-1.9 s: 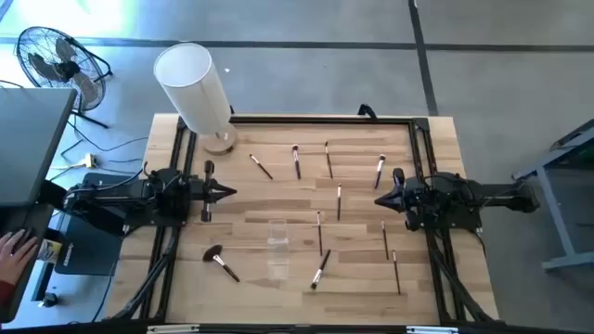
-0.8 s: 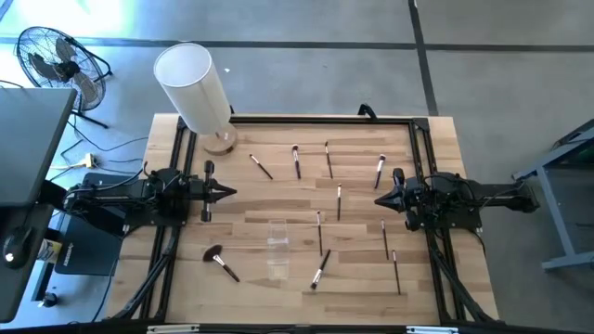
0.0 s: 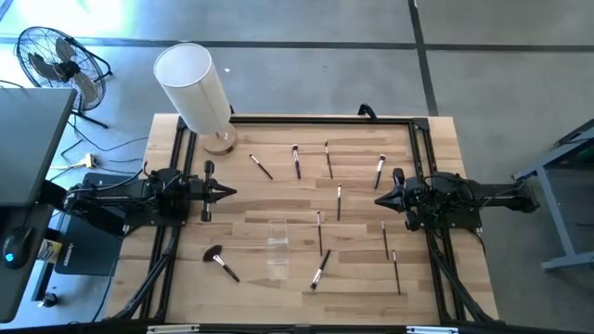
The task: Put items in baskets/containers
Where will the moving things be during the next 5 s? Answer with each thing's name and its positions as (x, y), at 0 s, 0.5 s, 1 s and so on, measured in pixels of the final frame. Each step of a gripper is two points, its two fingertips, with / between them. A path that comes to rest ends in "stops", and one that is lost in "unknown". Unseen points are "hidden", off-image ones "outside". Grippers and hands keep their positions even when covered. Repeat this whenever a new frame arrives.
robot's left gripper: (237, 193)/(237, 193) (236, 178)/(236, 178) (237, 177)/(237, 178) (259, 166)/(259, 166) (297, 152)/(298, 153) (313, 136)/(321, 140) (295, 140)/(305, 141) (293, 143)/(302, 143) (292, 144)/(301, 145) (290, 156)/(299, 156) (292, 170)/(301, 169)

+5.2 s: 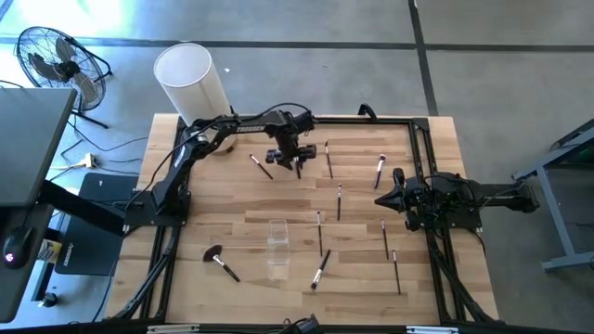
small black makeup brush with dark bristles: (297, 162) (295, 162) (296, 171) (299, 184) (293, 193) (281, 198) (279, 208) (279, 216) (280, 221) stops
robot's left gripper: (292, 169)/(301, 168) (292, 173)/(297, 172) (291, 178)/(293, 179) (293, 191)/(294, 191) (290, 194)/(291, 195) (281, 189)/(283, 190) (282, 203)/(283, 204) (278, 224)/(278, 226) (279, 223)/(279, 227) (280, 223)/(280, 229) (291, 219)/(291, 225)

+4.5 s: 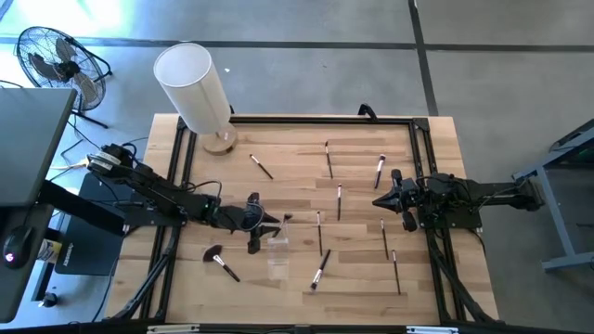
robot's left gripper: (280, 223)/(280, 229) (291, 219)/(291, 225) (291, 212)/(291, 212) (272, 222)/(272, 222) (247, 208)/(247, 208) (236, 197)/(236, 197) stops
robot's right gripper: (373, 204)/(373, 204) (373, 204)/(373, 204) (373, 204)/(373, 204) (373, 204)/(373, 203) (361, 190)/(361, 190) (376, 193)/(376, 193) (379, 214)/(385, 212) (378, 218)/(382, 218) (380, 219)/(380, 219) (362, 203)/(362, 203) (354, 189)/(354, 189)

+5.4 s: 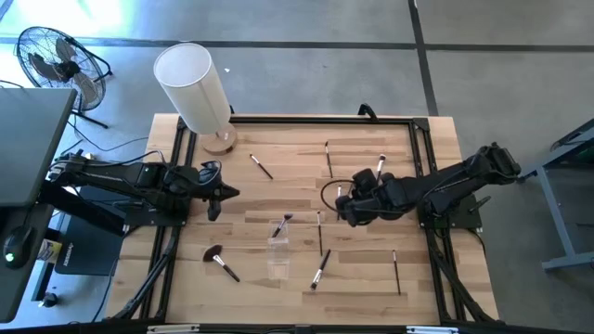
thin black makeup brush: (346, 203) (348, 191) (349, 190) (349, 189) (350, 189) (358, 194) (355, 205) hidden (282, 217) (270, 224) (270, 223)
robot's right gripper: (355, 187)/(355, 187) (355, 180)/(359, 178) (348, 172)/(354, 171) (352, 173)/(358, 173) (354, 175)/(359, 175) (349, 181)/(349, 181) (346, 198)/(346, 198) (321, 199)/(321, 199) (298, 206)/(298, 206) (308, 201)/(308, 201) (358, 173)/(358, 173)

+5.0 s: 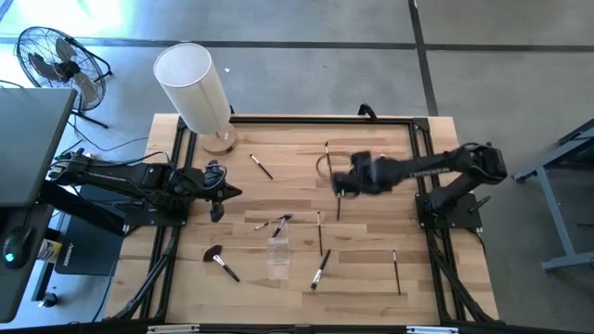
black makeup brush with pale tip: (380, 172) (380, 172) (380, 172) (380, 172) (378, 174) (348, 188) (308, 211) (283, 226) (279, 233) (280, 247) (281, 252)
robot's left gripper: (242, 192)/(242, 192) (241, 181)/(241, 181) (241, 180)/(241, 180) (240, 182)/(240, 182) (240, 180)/(240, 180) (240, 179)/(240, 179) (240, 179)/(240, 179) (241, 186)/(241, 186) (241, 187)/(241, 187) (240, 180)/(242, 186) (247, 190)/(252, 195)
robot's right gripper: (358, 173)/(358, 173) (381, 145)/(388, 145) (381, 149)/(387, 149) (383, 158)/(390, 158) (379, 163)/(382, 163) (358, 160)/(358, 160) (312, 181)/(312, 181) (275, 214)/(275, 214) (273, 228)/(273, 226) (281, 247)/(278, 238) (335, 205)/(335, 198)

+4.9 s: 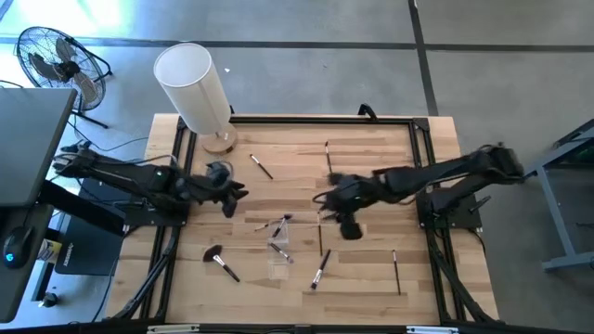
fan-shaped makeup brush: (220, 263) (220, 263) (220, 263) (223, 263) (234, 251) (249, 231) (265, 223) (271, 238) (277, 249) (281, 257) (282, 258)
robot's left gripper: (245, 186)/(249, 192) (233, 224)/(241, 225) (210, 254)/(219, 252) (209, 255)/(218, 253) (218, 243)/(218, 243) (238, 215)/(238, 215) (277, 212)/(277, 212) (281, 230)/(281, 230) (288, 241)/(288, 241) (289, 251)/(290, 254) (267, 229)/(271, 238)
robot's right gripper: (322, 219)/(320, 211) (364, 179)/(366, 175) (365, 178)/(366, 174) (365, 176)/(366, 173) (364, 176)/(366, 173) (364, 176)/(366, 173) (364, 177)/(366, 173) (364, 182)/(365, 178) (363, 192)/(365, 189) stops

